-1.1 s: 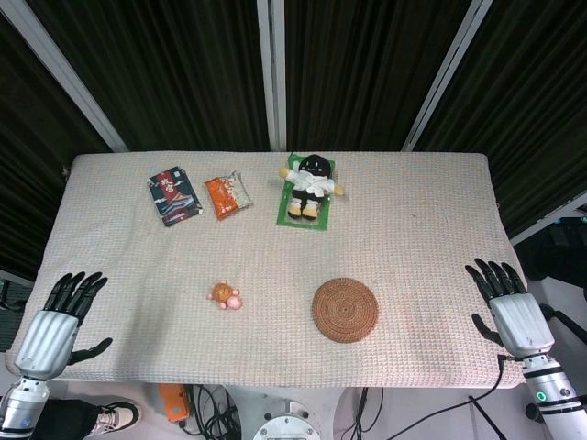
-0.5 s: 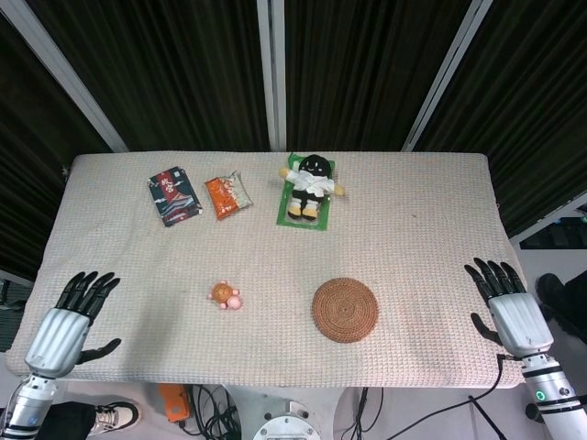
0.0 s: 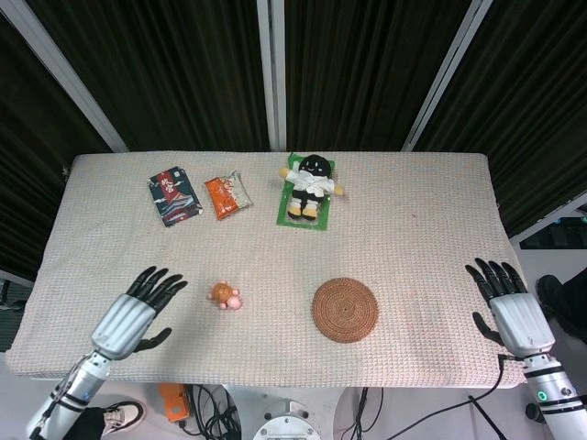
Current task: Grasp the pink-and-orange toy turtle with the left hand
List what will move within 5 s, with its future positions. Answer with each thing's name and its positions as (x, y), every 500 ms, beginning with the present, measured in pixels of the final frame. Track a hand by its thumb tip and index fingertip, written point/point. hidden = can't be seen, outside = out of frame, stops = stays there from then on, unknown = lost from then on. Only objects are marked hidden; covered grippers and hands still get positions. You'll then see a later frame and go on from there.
left robot hand: (170, 330)/(186, 282) (210, 314)/(231, 280) (218, 306)/(234, 282) (221, 304)/(229, 288) (220, 304)/(223, 290) (213, 305)/(223, 284) (210, 306)/(220, 284) (212, 307)/(215, 292) (214, 304)/(221, 286) (216, 301)/(223, 284) (212, 299)/(218, 279)
right robot hand: (475, 313)/(466, 266) (482, 311)/(474, 264) (488, 309)/(482, 262) stops

